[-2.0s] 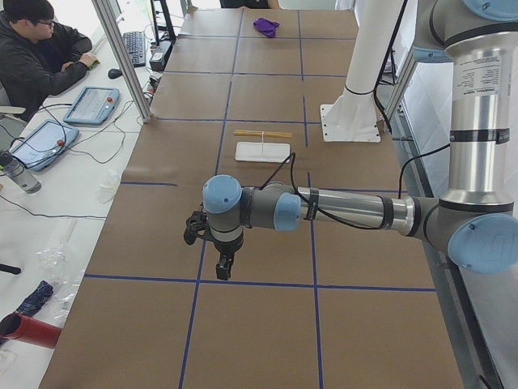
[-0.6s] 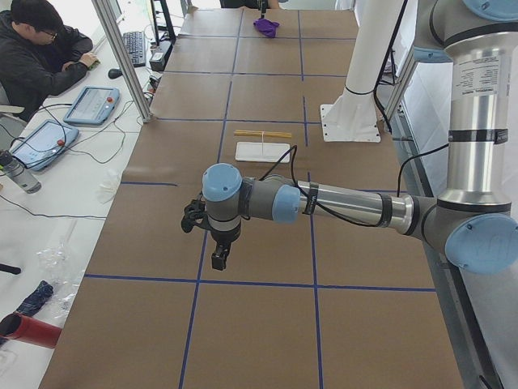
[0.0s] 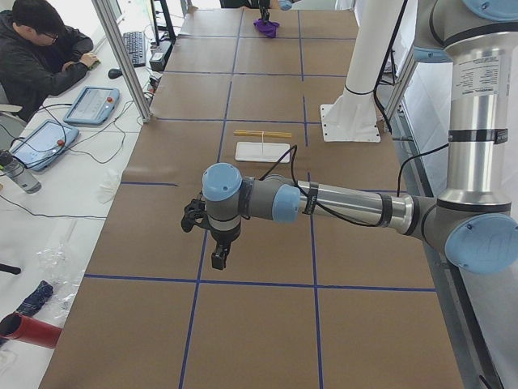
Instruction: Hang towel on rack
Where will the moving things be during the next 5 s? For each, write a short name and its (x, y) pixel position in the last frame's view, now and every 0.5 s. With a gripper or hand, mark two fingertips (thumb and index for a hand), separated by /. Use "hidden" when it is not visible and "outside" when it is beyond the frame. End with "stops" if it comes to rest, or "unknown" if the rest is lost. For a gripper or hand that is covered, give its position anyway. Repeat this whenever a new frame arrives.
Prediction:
purple towel: (265, 28) (264, 28) (259, 32) (248, 48) (238, 63) (234, 75) (237, 81) (243, 86) (249, 90) stops
hand on the right: (93, 61)/(98, 62) (93, 61)/(98, 62) (93, 60)/(98, 61) (93, 59)/(98, 60) (92, 57)/(99, 60) (89, 53)/(96, 56) (85, 48)/(91, 51) (83, 47)/(89, 50) stops
robot's left gripper: (222, 265)/(232, 239) (222, 265)/(232, 238) (214, 252)/(226, 226) (184, 212)/(202, 191) (185, 178)/(202, 159) (213, 140)/(221, 120) (235, 112)/(231, 92) (236, 97)/(227, 82) (239, 94)/(230, 80) (243, 92)/(236, 81) (243, 88)/(240, 83)
robot's right gripper: (267, 29)/(264, 24) (265, 27)/(264, 26) (255, 22)/(255, 21) (237, 30)/(237, 30) (234, 50)/(233, 50) (231, 68)/(231, 67) (234, 74)/(234, 74) (242, 78)/(242, 77) (247, 78)/(246, 78) stops

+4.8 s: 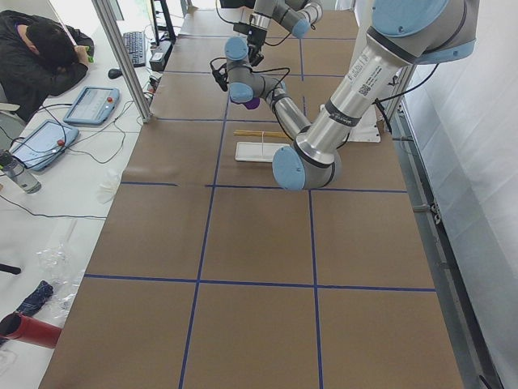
purple towel: (250, 91) (249, 90) (248, 90) (247, 94) (246, 107) (244, 120) (246, 126) (247, 132) (249, 133) stops
robot's left gripper: (244, 90)/(239, 81) (242, 86)/(242, 84) (242, 85)/(242, 84) (242, 87)/(241, 85) (243, 100)/(243, 99) (245, 115)/(245, 113) (249, 128)/(249, 127) (250, 134)/(250, 132) (248, 142)/(248, 129) (238, 163)/(241, 143) (224, 188)/(231, 168)
robot's right gripper: (247, 77)/(246, 77) (247, 76)/(247, 76) (250, 77)/(250, 77) (259, 74)/(250, 70) (256, 67)/(247, 61) (254, 59)/(245, 52) (253, 52)/(243, 45) (253, 51)/(243, 44) (252, 49)/(242, 42) (247, 38)/(238, 31) (246, 22)/(239, 15)

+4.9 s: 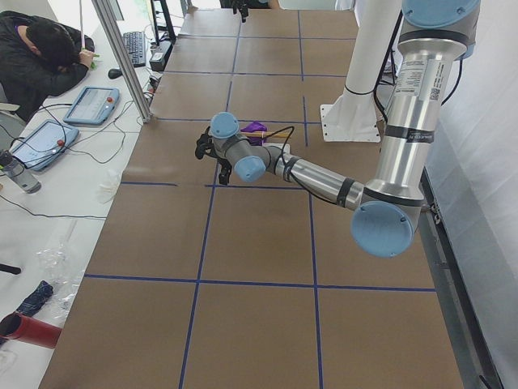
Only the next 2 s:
hand on the right: (87, 52)/(96, 54) (87, 49)/(95, 52) (84, 46)/(92, 49) (77, 45)/(84, 45) (70, 43)/(77, 41)
robot's left gripper: (226, 182)/(233, 162) (213, 216)/(225, 196) (202, 260)/(217, 236) (212, 287)/(224, 260) (213, 287)/(225, 260)
robot's right gripper: (245, 26)/(237, 18) (255, 13)/(249, 5) (263, 9)/(260, 3) stops

